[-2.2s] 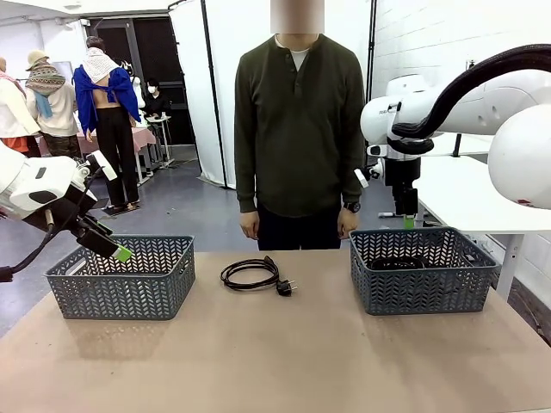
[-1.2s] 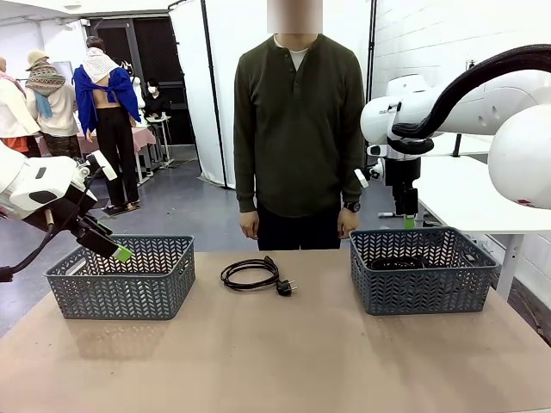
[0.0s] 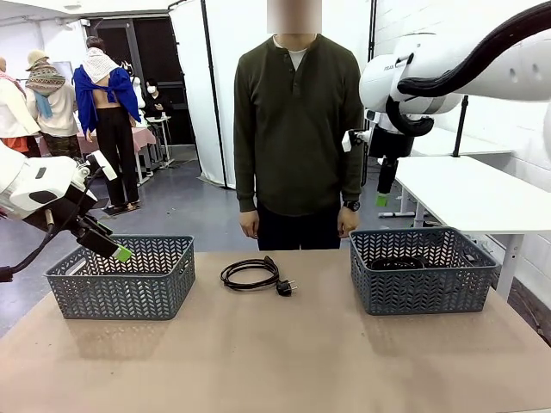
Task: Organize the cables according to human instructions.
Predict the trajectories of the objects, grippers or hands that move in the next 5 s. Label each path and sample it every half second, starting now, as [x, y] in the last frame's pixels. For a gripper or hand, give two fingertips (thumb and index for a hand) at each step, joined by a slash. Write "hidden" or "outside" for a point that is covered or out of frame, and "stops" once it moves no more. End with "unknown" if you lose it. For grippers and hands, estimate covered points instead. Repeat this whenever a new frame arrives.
hand on the left: [256, 234]/[256, 238] [255, 234]/[255, 238] [255, 234]/[255, 238] [254, 235]/[254, 239] [253, 236]/[253, 241] [241, 236]/[242, 240] [227, 236]/[228, 241] [227, 240]/[230, 244] [244, 237]/[246, 242] [256, 235]/[256, 240] [257, 233]/[257, 238]
hand on the right: [339, 231]/[340, 237] [338, 231]/[339, 237] [338, 231]/[339, 237] [352, 226]/[355, 233] [369, 219]/[375, 227] [371, 220]/[386, 228] stops
robot's right gripper: [384, 192]/[380, 206] [368, 208]/[359, 225] [358, 221]/[349, 240] [357, 221]/[348, 240] [357, 221]/[348, 240] [357, 221]/[348, 240] [357, 221]/[348, 240] [357, 221]/[348, 240] [357, 221]/[348, 240] [342, 222]/[327, 238] [325, 226]/[302, 238]

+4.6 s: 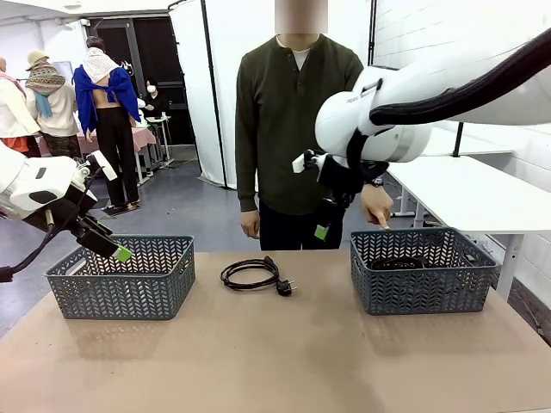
robot's right gripper: [337, 222]/[321, 237] [321, 228]/[298, 239] [311, 235]/[287, 245] [311, 234]/[286, 244] [309, 235]/[283, 243] [300, 240]/[270, 246] [300, 250]/[270, 254] [300, 252]/[270, 256] [300, 254]/[270, 257] [299, 261]/[269, 264] [298, 265]/[269, 266]

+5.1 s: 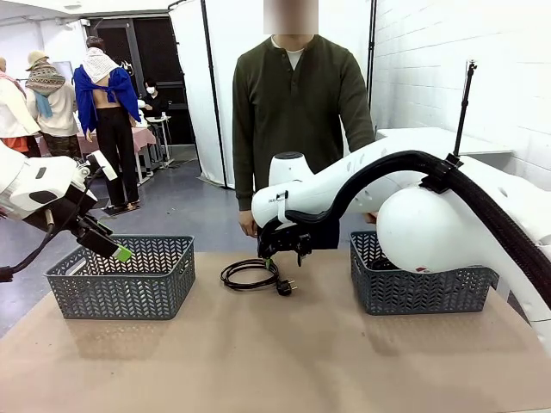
coiled black power cable: [257, 275] [257, 275] [257, 275] [257, 275] [258, 275] [258, 274] [257, 256] [278, 249] [299, 245] [301, 244] [347, 221]
hand on the right: [370, 219]/[387, 229] [370, 219]/[387, 229] [370, 219]/[387, 229] [370, 219]/[387, 229] [370, 219]/[387, 229] [370, 219]/[387, 229] [368, 218]/[385, 227] [353, 222]/[362, 230] [338, 227]/[341, 233] stops
robot's right gripper: [298, 265]/[268, 267] [299, 271]/[270, 273] [300, 275]/[271, 277] [294, 274]/[271, 277] [283, 275]/[275, 276] [280, 271]/[275, 272] [277, 251]/[272, 252] [294, 236]/[291, 238] [304, 232]/[302, 234] [304, 232]/[302, 234] [344, 210]/[343, 211]

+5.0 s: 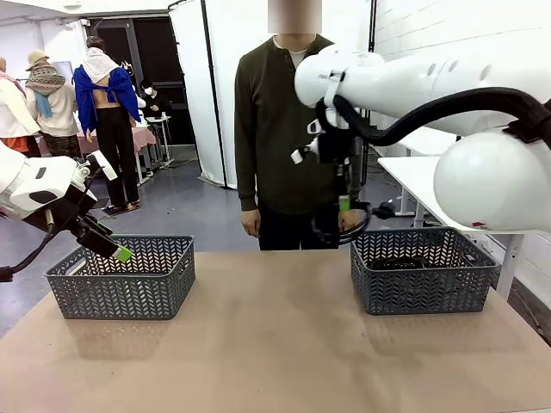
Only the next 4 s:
coiled black power cable: [347, 221] [392, 209] [414, 212] [416, 221] [414, 231] [413, 241] [405, 268] stops
robot's right gripper: [344, 210]/[343, 211] [385, 197]/[386, 198] [407, 201]/[408, 202] [407, 210]/[409, 211] [405, 220]/[407, 221] [405, 227]/[407, 228] [404, 227]/[406, 229] [402, 221]/[408, 227] [402, 217]/[411, 224]

